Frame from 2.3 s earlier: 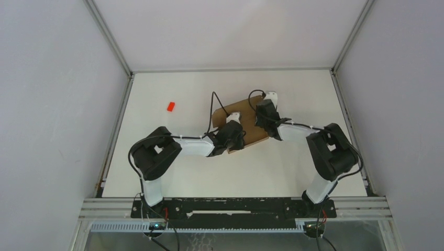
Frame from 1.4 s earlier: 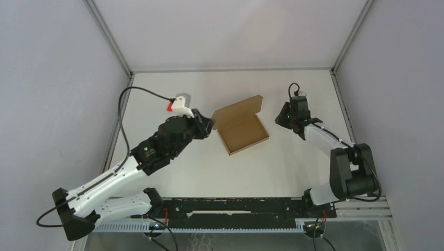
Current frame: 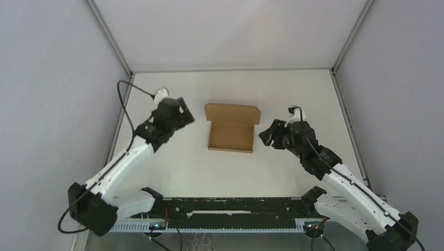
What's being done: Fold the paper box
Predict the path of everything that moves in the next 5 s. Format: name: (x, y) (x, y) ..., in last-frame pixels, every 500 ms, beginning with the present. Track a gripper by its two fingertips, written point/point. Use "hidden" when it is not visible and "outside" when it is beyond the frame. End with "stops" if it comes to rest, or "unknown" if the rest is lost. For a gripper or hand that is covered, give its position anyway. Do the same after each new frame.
small red block: hidden (171, 106) (171, 106) (171, 106) (171, 106) (170, 107) (175, 111) (183, 118) (191, 126) hidden hidden
robot's left gripper: (174, 122)/(190, 115) (159, 98)/(176, 93) (162, 106)/(177, 105) (164, 106)/(178, 105) (167, 107)/(180, 106) (166, 108)/(175, 107) (166, 109)/(171, 108) (169, 110)/(173, 110) (180, 126)/(185, 126) (212, 138)/(218, 138) (222, 133)/(230, 133)
robot's right gripper: (260, 135)/(270, 136) (248, 151)/(258, 149) (248, 157)/(257, 154) (245, 158)/(254, 155) (245, 159)/(254, 157) (246, 160)/(254, 157) (246, 158)/(255, 156) (248, 157)/(256, 155) (253, 154)/(262, 152) (260, 154)/(270, 153) (262, 153)/(272, 151)

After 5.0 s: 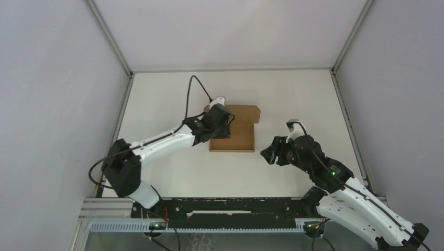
robot's left gripper: (221, 132)/(229, 131) (184, 118)/(194, 115) (183, 118)/(197, 119) (187, 110)/(200, 113) (193, 111)/(205, 115) (194, 108)/(206, 113) (198, 109)/(205, 112) (200, 109)/(205, 112) stops
robot's right gripper: (262, 152)/(272, 151) (277, 128)/(282, 129) (268, 118)/(273, 116) (261, 109)/(266, 106) (256, 113)/(260, 110) (256, 113)/(260, 110) (257, 110)/(259, 108) (255, 110)/(257, 108) (254, 110)/(255, 109) stops

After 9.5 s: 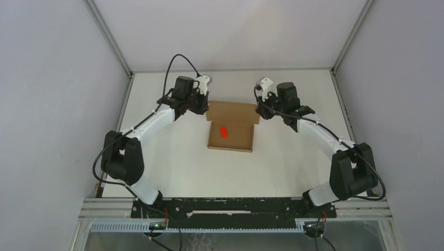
robot's left gripper: (207, 108)/(208, 108) (207, 109)/(208, 109) (210, 109)/(210, 109) (210, 109)/(210, 109) (210, 108)/(210, 109) (208, 111)/(209, 111) (209, 113)/(209, 114) (209, 115)/(210, 115) (209, 117)/(210, 117) (210, 118)/(211, 118) (208, 121)/(209, 121)

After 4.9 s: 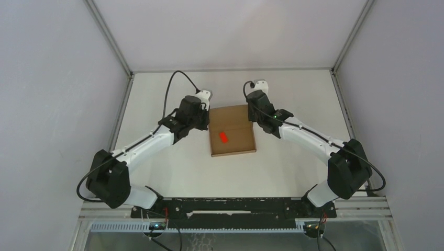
small red block: (223, 137) (223, 137) (223, 137) (223, 137) (223, 137) (222, 134) (221, 132) (222, 132) (221, 131) stops
robot's left gripper: (208, 121)/(209, 121) (209, 121)/(210, 122) (210, 124)/(210, 124) (209, 127)/(210, 127) (210, 129)/(211, 129) (209, 131)/(210, 132) (209, 136)/(210, 136) (210, 140)/(210, 141) (214, 142)/(217, 143) (211, 144)/(215, 145) (200, 139)/(207, 140)
robot's right gripper: (253, 112)/(253, 112) (253, 115)/(253, 115) (253, 116)/(253, 116) (253, 119)/(253, 119) (252, 120)/(252, 120) (251, 124)/(251, 124) (251, 129)/(251, 129) (251, 135)/(251, 135) (245, 144)/(251, 143) (254, 132)/(260, 133) (244, 121)/(249, 121)

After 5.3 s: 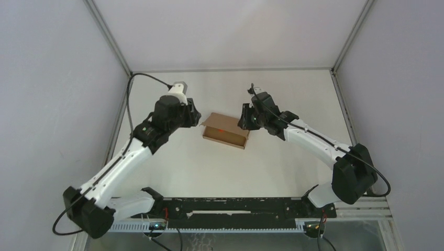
robot's left gripper: (193, 114)/(200, 114) (205, 118)/(210, 119) (208, 131)/(212, 131) (209, 135)/(213, 135) (210, 139)/(213, 139) (207, 132)/(211, 132) (209, 131)/(211, 131) (210, 127)/(211, 127) (209, 120)/(211, 120) (213, 122)/(214, 122) (213, 121)/(215, 121)
robot's right gripper: (239, 124)/(243, 124) (234, 135)/(238, 134) (234, 137)/(238, 137) (235, 144)/(239, 144) (235, 146)/(238, 145) (240, 140)/(244, 139) (238, 135)/(240, 134) (238, 142)/(240, 141) stops

